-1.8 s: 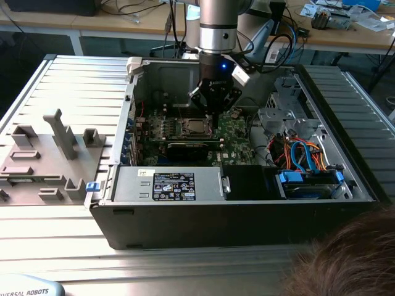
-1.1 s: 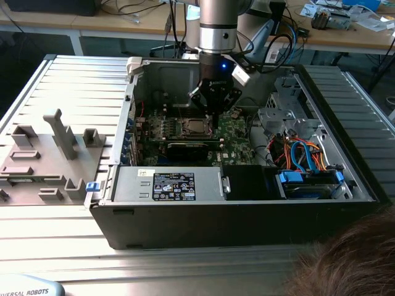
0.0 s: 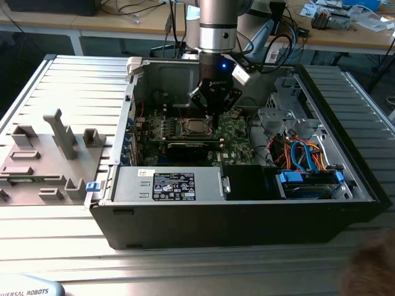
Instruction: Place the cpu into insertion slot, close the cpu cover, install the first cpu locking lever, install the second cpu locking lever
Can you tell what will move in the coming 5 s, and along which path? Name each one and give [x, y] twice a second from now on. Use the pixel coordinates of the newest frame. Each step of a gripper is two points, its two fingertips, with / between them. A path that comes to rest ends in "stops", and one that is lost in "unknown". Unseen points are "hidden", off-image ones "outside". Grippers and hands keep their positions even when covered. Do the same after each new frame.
gripper: [214, 128]/[214, 128] [215, 128]/[214, 128] [215, 128]/[214, 128] [214, 127]/[213, 127] [212, 125]/[212, 125] [211, 123]/[211, 123] [210, 122]/[210, 122] [209, 123]/[209, 123] [207, 123]/[207, 123] [198, 122]/[197, 122] [189, 121]/[188, 121]

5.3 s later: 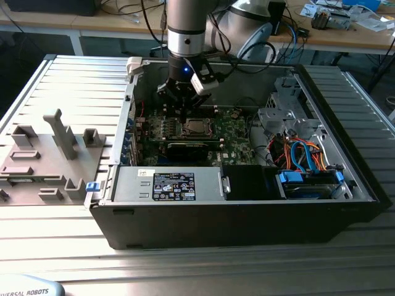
first metal CPU locking lever: [180, 113] [180, 113] [180, 113] [180, 113] [187, 113] [194, 113] stops
gripper: [184, 121]/[184, 121] [176, 120]/[176, 120] [171, 115]/[171, 115] [170, 111]/[170, 111] [169, 107]/[169, 107] [169, 105]/[168, 105] [170, 106]/[170, 106] [172, 108]/[172, 108] stops

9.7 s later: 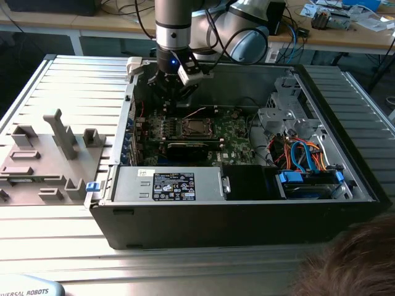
gripper: [174, 112]/[174, 112] [174, 113]/[174, 113] [174, 113]/[174, 113] [175, 113]/[175, 113] [177, 112]/[177, 112] [180, 113]/[180, 113] [184, 114]/[183, 114] stops

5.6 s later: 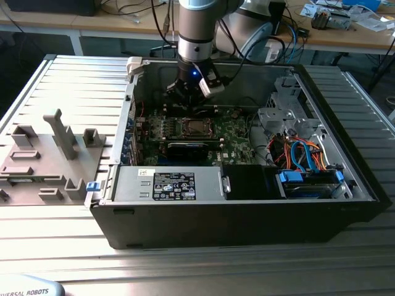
gripper: [189, 116]/[189, 116] [192, 117]/[192, 117] [195, 118]/[195, 118] [197, 118]/[197, 118] [199, 119]/[199, 119] [203, 119]/[203, 119] [204, 114]/[204, 114] [204, 112]/[204, 112] [203, 115]/[203, 115] [203, 119]/[203, 119] [203, 124]/[203, 124]

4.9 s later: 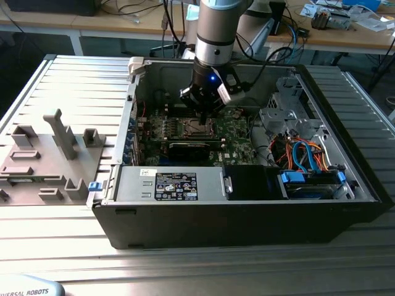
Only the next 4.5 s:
gripper: [203, 123]/[203, 123] [203, 125]/[203, 125] [203, 125]/[203, 125] [203, 125]/[203, 125] [203, 126]/[203, 126] [204, 129]/[204, 129] [204, 133]/[204, 133] [202, 128]/[202, 128] [200, 131]/[200, 131] [198, 132]/[198, 132]

